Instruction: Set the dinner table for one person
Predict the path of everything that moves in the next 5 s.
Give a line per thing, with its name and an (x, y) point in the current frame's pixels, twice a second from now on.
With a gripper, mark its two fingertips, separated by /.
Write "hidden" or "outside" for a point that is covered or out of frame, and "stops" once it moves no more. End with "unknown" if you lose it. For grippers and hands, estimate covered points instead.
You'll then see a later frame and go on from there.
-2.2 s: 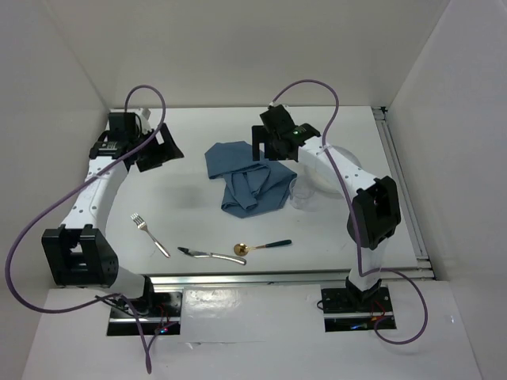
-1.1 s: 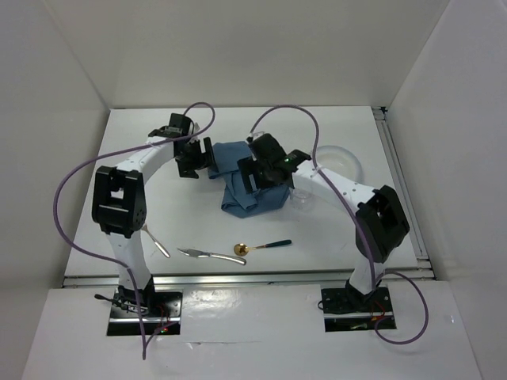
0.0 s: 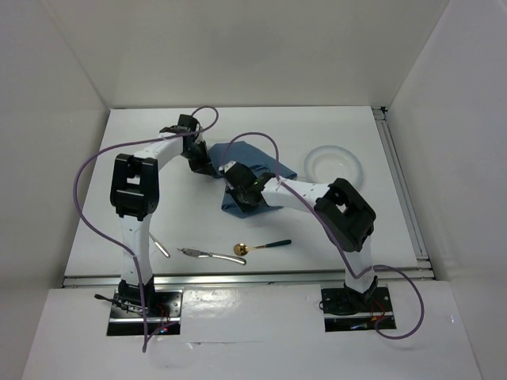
blue cloth placemat: (250, 179) (232, 167) (212, 148) (215, 120) (221, 94) (219, 144) (220, 167) (222, 168) (225, 171) (229, 174) (232, 176)
clear drinking glass: (301, 193) (301, 193) (301, 193) (301, 193) (301, 193) (301, 193) (301, 193) (302, 193) (303, 194) (307, 197) (311, 199)
robot's left gripper: (214, 174)/(214, 174) (180, 127)/(180, 127) (130, 103)/(130, 103) (141, 89)/(141, 89) (144, 69)/(144, 69) (141, 173)/(149, 152) (166, 163)/(166, 163) (180, 181)/(180, 181) (184, 184)/(184, 184) (188, 186)/(188, 186) (189, 189)/(189, 189)
robot's right gripper: (245, 207)/(245, 207) (253, 164)/(253, 164) (264, 130)/(264, 130) (277, 90)/(277, 90) (288, 68)/(288, 68) (267, 163)/(292, 155) (255, 142)/(255, 142) (257, 181)/(257, 181) (268, 193)/(268, 193) (275, 199)/(275, 199) (265, 187)/(278, 186)

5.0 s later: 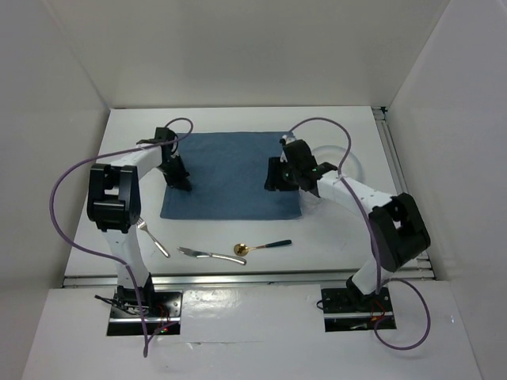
clear drinking glass: (311, 199) (312, 199) (312, 199) (310, 183) (295, 147) (283, 139) stops
robot's left gripper: (189, 189)/(189, 189) (182, 163)/(189, 161) (180, 168)/(189, 165) (196, 183)/(203, 181) (212, 186)/(218, 185) (208, 186)/(216, 185) (193, 153)/(202, 151) (186, 165)/(196, 164) (188, 165)/(198, 164) (193, 166)/(203, 164) (195, 167)/(205, 166)
robot's right gripper: (265, 187)/(278, 186) (314, 157)/(339, 164) (316, 192)/(334, 197) (324, 187)/(324, 187) (311, 141)/(311, 141) (296, 137)/(297, 137) (282, 131)/(301, 137) (343, 139)/(361, 153) (337, 181)/(352, 199) (337, 181)/(346, 193) (345, 178)/(347, 182)

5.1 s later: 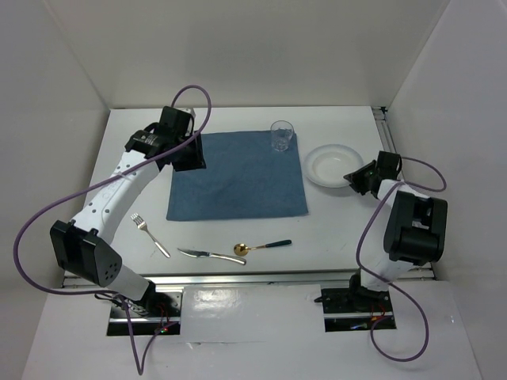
white plate: (334, 165) (323, 154) (267, 162) (235, 166) (234, 165) (236, 169) stops
silver fork: (150, 234) (150, 234) (150, 234) (150, 234) (150, 234) (150, 234) (150, 234) (147, 226) (169, 204) (192, 183) (192, 181)
robot's left gripper: (195, 167)/(205, 166) (191, 167)/(201, 164) (148, 190)/(157, 183) (147, 190)/(156, 183) (147, 201)/(160, 191) (141, 230)/(153, 219) (146, 241)/(156, 230) (148, 235)/(148, 235) (182, 175)/(182, 175) (192, 182)/(192, 182) (187, 177)/(198, 178)
robot's right gripper: (347, 177)/(349, 181) (355, 158)/(357, 161) (268, 168)/(271, 169) (252, 163)/(254, 165) (248, 164)/(258, 172) (249, 166)/(267, 176) (259, 168)/(279, 175) (272, 164)/(293, 171) (285, 167)/(307, 174) (296, 180)/(320, 187) (282, 199)/(306, 200)

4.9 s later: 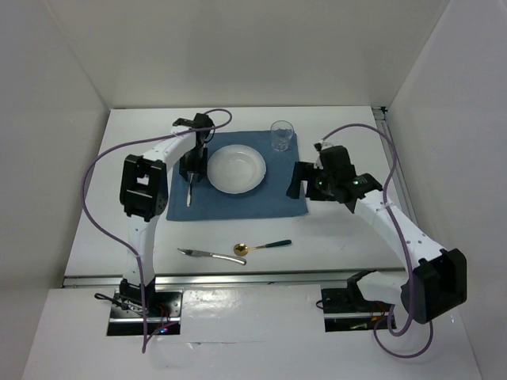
gold spoon with dark handle: (262, 247) (262, 247) (262, 246) (261, 242) (263, 227) (278, 187) (279, 177) stops
robot's left gripper: (187, 180)/(198, 180) (180, 150)/(193, 149) (180, 158)/(192, 158) (180, 158)/(192, 158) (179, 157)/(191, 156) (177, 166)/(189, 164) (174, 165)/(187, 163) (174, 165)/(187, 163) (168, 162)/(180, 159) (145, 155)/(158, 148) (145, 157)/(158, 151)
robot's right gripper: (287, 193)/(312, 195) (265, 245)/(284, 234) (268, 253)/(283, 239) (272, 246)/(272, 246) (269, 227)/(271, 224) (277, 186)/(281, 187) (278, 182)/(282, 182) (272, 183)/(285, 184) (225, 223)/(241, 205) (223, 262)/(230, 245) (216, 257)/(220, 249)

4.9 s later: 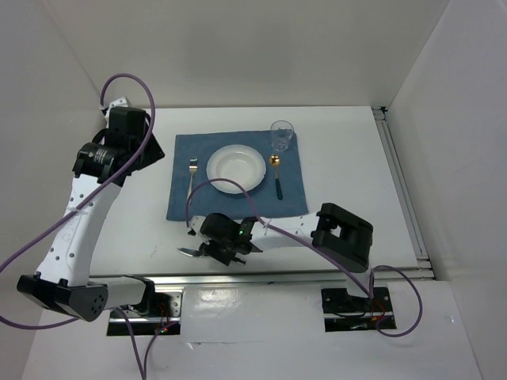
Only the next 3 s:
silver knife: (212, 255) (211, 252) (211, 251) (214, 247) (244, 217) (276, 195) (292, 184)
robot's right gripper: (219, 260)/(224, 250) (212, 255)/(216, 248) (211, 254)/(213, 249) (215, 249)/(217, 246) (231, 222)/(233, 219) (284, 185)/(287, 184) (289, 181)/(292, 181)

